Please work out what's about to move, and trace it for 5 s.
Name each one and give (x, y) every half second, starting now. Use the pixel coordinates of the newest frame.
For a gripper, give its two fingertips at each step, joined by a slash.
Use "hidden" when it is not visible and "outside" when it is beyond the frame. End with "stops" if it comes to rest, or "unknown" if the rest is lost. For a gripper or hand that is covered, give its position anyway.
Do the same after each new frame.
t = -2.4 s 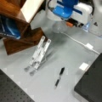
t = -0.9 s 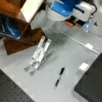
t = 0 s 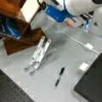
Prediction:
cream notebook: (33, 6) (33, 6) (33, 6) (33, 6) (33, 6) (33, 6) (33, 6) (34, 7) (35, 8) (39, 13) (42, 17)
gripper: (49, 7)/(62, 18) (45, 3)/(58, 13) outside/(52, 9) outside/(49, 7) outside/(46, 4) outside/(46, 3) outside/(44, 1) outside/(42, 1) (43, 1)/(44, 2) (48, 5)/(49, 6) (54, 10)/(55, 10)

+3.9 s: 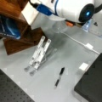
cream notebook: (35, 8) (38, 12) (42, 16) (45, 20) (45, 28) (42, 39) (41, 44) (40, 44) (41, 44) (40, 47) (38, 52)
gripper: (42, 1)/(43, 1) (47, 4)/(48, 4) (54, 9)/(54, 9) (55, 15)/(56, 15) (54, 23)/(55, 24) (51, 34)/(52, 34) (49, 41)/(50, 41) (48, 41)/(48, 41) (49, 41)/(49, 41) (49, 40)/(50, 41) (49, 40)/(51, 41)

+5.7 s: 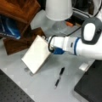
gripper: (47, 41)/(55, 43) (54, 39)/(63, 43) (63, 31)/(73, 38) (72, 29)/(84, 37) (79, 28)/(90, 36) (84, 23)/(94, 32) (87, 20)/(98, 28) (86, 23)/(98, 30) (86, 25)/(96, 30) (89, 28)/(92, 30) (90, 34)/(91, 34)

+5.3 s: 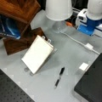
gripper: (90, 35)/(90, 35) (89, 39)/(89, 39) (89, 41)/(89, 41) (88, 42)/(88, 42) (88, 43)/(88, 43) (88, 44)/(88, 44) (87, 45)/(87, 45) (85, 46)/(85, 46) (85, 46)/(85, 46) (86, 44)/(86, 44) (86, 40)/(86, 40)

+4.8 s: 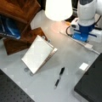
gripper: (86, 42)/(86, 42) (86, 39)/(86, 39) (87, 37)/(87, 37) (84, 35)/(91, 38) (80, 32)/(93, 36) (77, 34)/(92, 37) (69, 45)/(82, 47) (67, 52)/(79, 55) (70, 56)/(81, 58) (72, 56)/(82, 58) (77, 59)/(86, 60)

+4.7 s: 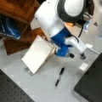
gripper: (74, 57)/(83, 59) (78, 60)/(87, 61) (79, 62)/(89, 63) (81, 63)/(91, 63) (83, 65)/(92, 63) (84, 67)/(93, 65) (83, 67)/(92, 65) (84, 67)/(91, 65) (85, 67)/(87, 67) (85, 68)/(86, 68) (86, 67)/(86, 67)

